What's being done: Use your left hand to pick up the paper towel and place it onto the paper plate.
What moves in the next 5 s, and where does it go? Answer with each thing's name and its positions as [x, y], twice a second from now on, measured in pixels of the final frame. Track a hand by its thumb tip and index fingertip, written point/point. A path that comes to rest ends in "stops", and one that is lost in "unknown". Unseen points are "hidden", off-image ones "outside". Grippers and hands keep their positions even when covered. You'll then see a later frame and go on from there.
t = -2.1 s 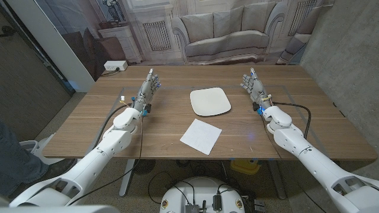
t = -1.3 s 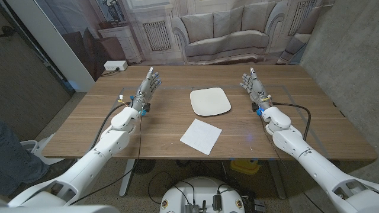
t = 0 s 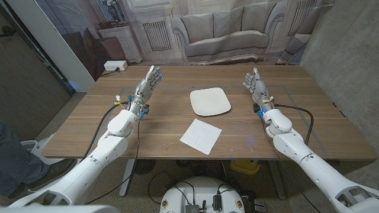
left robot hand: [153, 66]/[159, 68] [153, 67]/[159, 67] [155, 70]/[160, 67] [157, 72]/[162, 68] [159, 73]/[163, 69] [161, 78]/[165, 72] [163, 82]/[165, 75] [164, 88]/[167, 78] [166, 94]/[169, 81] [171, 100]/[173, 86] [178, 106]/[177, 90]

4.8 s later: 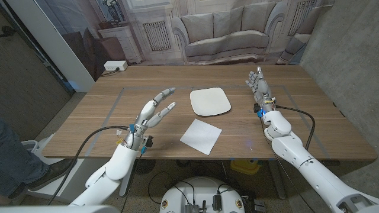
left robot hand: [175, 104]/[175, 89] [182, 109]/[179, 92] [188, 113]/[183, 94] [193, 117]/[188, 97] [196, 119]/[190, 98] [197, 120]/[192, 100] [199, 122]/[194, 103] [201, 126]/[197, 106] [204, 130]/[200, 110] [207, 133]/[203, 114] [207, 135]/[204, 116]

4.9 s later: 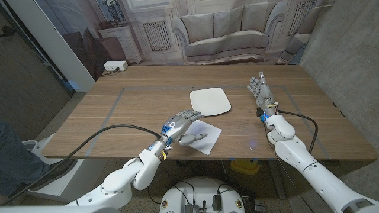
left robot hand: [207, 135]/[204, 116] [208, 137]/[204, 118] [208, 140]/[205, 122] [208, 143]/[205, 125] [208, 143]/[206, 125] [209, 144]/[207, 127] [209, 144]/[207, 127] [209, 145]/[207, 128] [208, 145]/[207, 129] [204, 142]/[204, 129] [201, 139]/[201, 129]

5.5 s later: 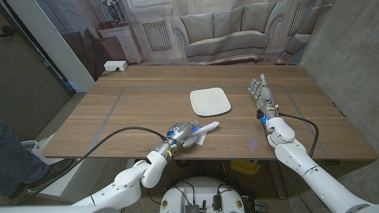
white paper towel: [200, 131] [200, 129] [198, 128] [197, 127] [198, 125] [198, 122] [197, 119] [195, 114] [194, 110] [192, 106] [191, 102]
left robot hand: [199, 137]/[200, 128] [197, 133]/[201, 124] [196, 130]/[200, 123] [195, 128]/[200, 121] [196, 126]/[200, 119] [196, 123]/[200, 117] [196, 120]/[200, 113] [195, 114]/[199, 108] [193, 109]/[197, 104] [190, 105]/[195, 99] [189, 101]/[193, 96]

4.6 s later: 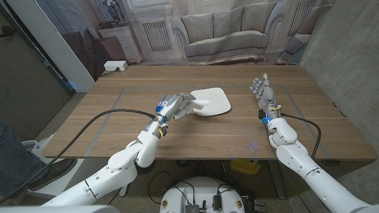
white paper towel: [192, 105] [191, 102] [190, 98] [191, 95] [194, 92] [195, 89] [197, 88] [201, 88] [205, 92] [210, 95] [211, 95]
left robot hand: [190, 104]/[194, 98] [189, 100]/[193, 95] [188, 97]/[192, 91] [188, 94]/[192, 89] [189, 91]/[193, 86] [191, 88]/[195, 83] [192, 86]/[196, 80] [196, 86]/[200, 80] [199, 87]/[203, 81] [202, 88]/[206, 83] [204, 89]/[208, 85]
right robot hand: [265, 73]/[256, 78] [266, 74]/[257, 79] [266, 74]/[257, 79] [267, 75]/[258, 80] [269, 76]/[260, 81] [270, 76]/[261, 82] [270, 77]/[261, 82] [272, 78]/[262, 82] stops

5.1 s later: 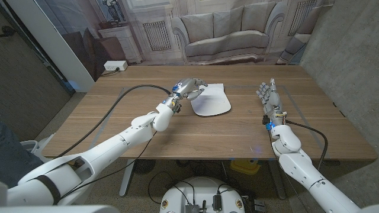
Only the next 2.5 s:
left robot hand: [204, 89]/[208, 85] [205, 92]/[207, 87] [208, 94]/[208, 86] [210, 94]/[209, 85] [211, 93]/[210, 84] [212, 90]/[210, 80]

